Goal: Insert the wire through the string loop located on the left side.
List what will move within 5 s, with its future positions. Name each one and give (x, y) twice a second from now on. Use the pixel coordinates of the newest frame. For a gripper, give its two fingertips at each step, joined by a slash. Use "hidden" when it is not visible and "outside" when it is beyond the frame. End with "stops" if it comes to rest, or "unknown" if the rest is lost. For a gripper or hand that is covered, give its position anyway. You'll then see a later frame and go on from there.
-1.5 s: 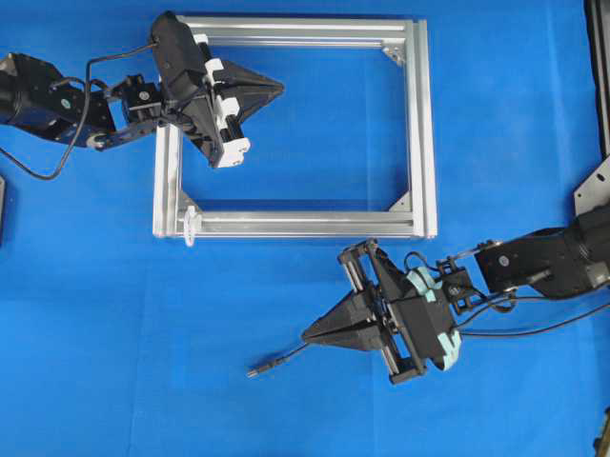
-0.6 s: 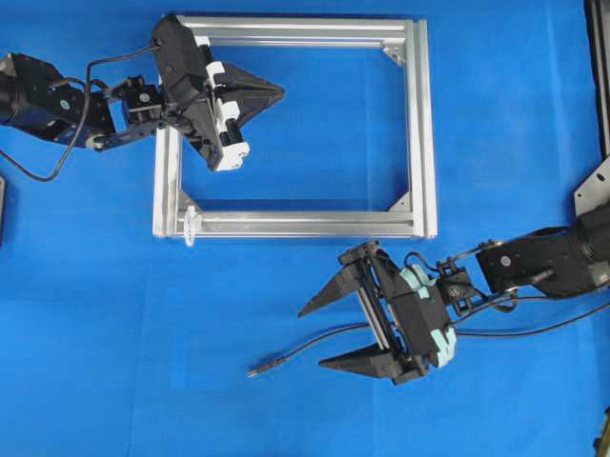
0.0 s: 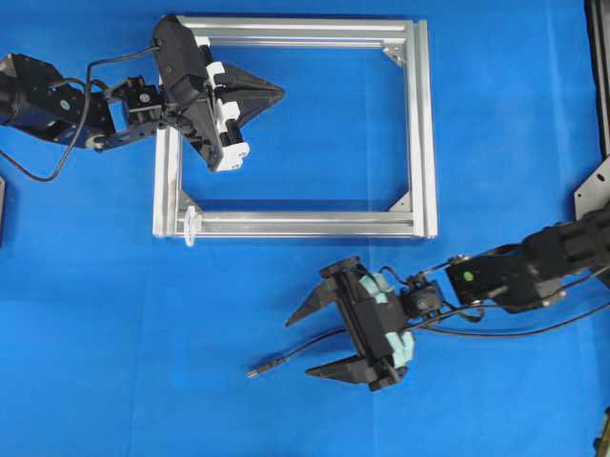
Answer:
black wire with plug: (429, 330) (430, 332) (430, 334) (431, 334) (431, 329) (431, 326) (431, 326) (431, 325) (431, 325) (429, 296) (427, 263)
robot's right gripper: (309, 381)/(288, 324) (301, 376)/(286, 332) (293, 355)/(292, 354) (299, 352)/(299, 351) (303, 344)/(302, 343) (303, 344)/(303, 343) (303, 344)/(302, 342) (304, 344)/(303, 342) (305, 344)/(305, 342) (296, 301)/(295, 300) (296, 228)/(296, 227)

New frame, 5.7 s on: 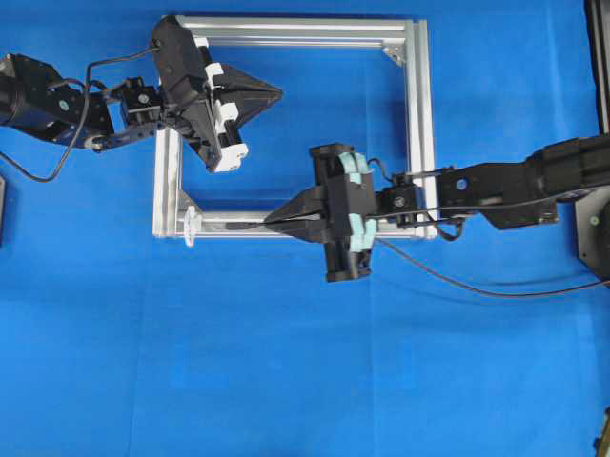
black wire with plug: (413, 263) (407, 262) (402, 262) (402, 262) (402, 262) (402, 262) (400, 262) (387, 265) (375, 269) stops
robot's left gripper: (277, 94)/(278, 97) (277, 94)/(278, 98) (277, 94)/(278, 98) (277, 94)/(278, 98) (277, 94)/(278, 98) (276, 94)/(278, 98) (277, 94)/(278, 98) (277, 94)/(278, 98) (276, 96)/(277, 100) (253, 86)/(254, 90) (186, 95)/(187, 98)
robot's right gripper: (267, 226)/(267, 224) (248, 225)/(248, 224) (248, 225)/(248, 224) (248, 225)/(248, 224) (248, 225)/(248, 224) (248, 225)/(248, 224) (243, 226)/(243, 224) (206, 227)/(206, 226) (191, 226)/(191, 225) stops

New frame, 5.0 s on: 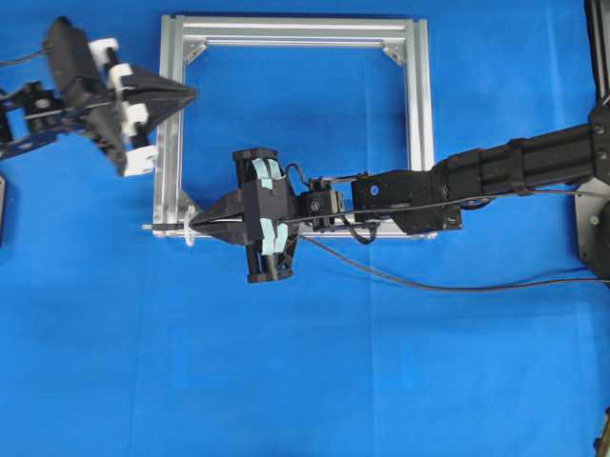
robot's left gripper: (184, 94)/(185, 98) (146, 111)/(147, 115) (148, 185)/(148, 189) (146, 211)/(146, 215) (149, 188)/(142, 246) (160, 195)/(153, 258) (166, 198)/(160, 260) (166, 199)/(160, 260) (164, 223)/(163, 235) stops
robot's right gripper: (191, 227)/(191, 226) (191, 227)/(191, 226) (191, 227)/(191, 226) (191, 227)/(191, 225) (191, 226)/(191, 225) (191, 226)/(190, 225) (191, 227)/(191, 226) (191, 227)/(191, 226) (191, 227)/(191, 226) (191, 227)/(191, 226) (191, 251)/(190, 204)

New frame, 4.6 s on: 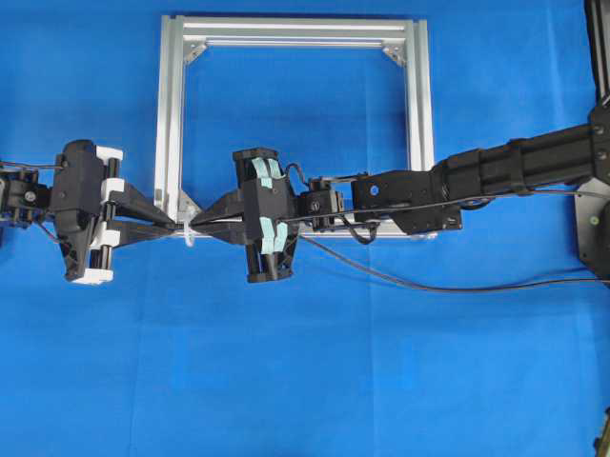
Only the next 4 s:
black wire with plug: (375, 271) (370, 274) (364, 278) (341, 278) (319, 271) (315, 270) (314, 268) (325, 267) (325, 267)
robot's left gripper: (164, 222)/(163, 231) (163, 222)/(163, 231) (142, 220)/(140, 230) (99, 218)/(97, 229) (45, 202)/(43, 213) (37, 198)/(34, 209) (40, 195)/(36, 213) (45, 173)/(32, 237) (45, 173)/(32, 237)
robot's right gripper: (191, 227)/(191, 226) (192, 260)/(190, 197) (203, 260)/(201, 199) (203, 260)/(202, 199) (203, 260)/(202, 199) (203, 260)/(202, 199) (203, 260)/(202, 199) (200, 259)/(199, 196) (196, 243)/(196, 173)

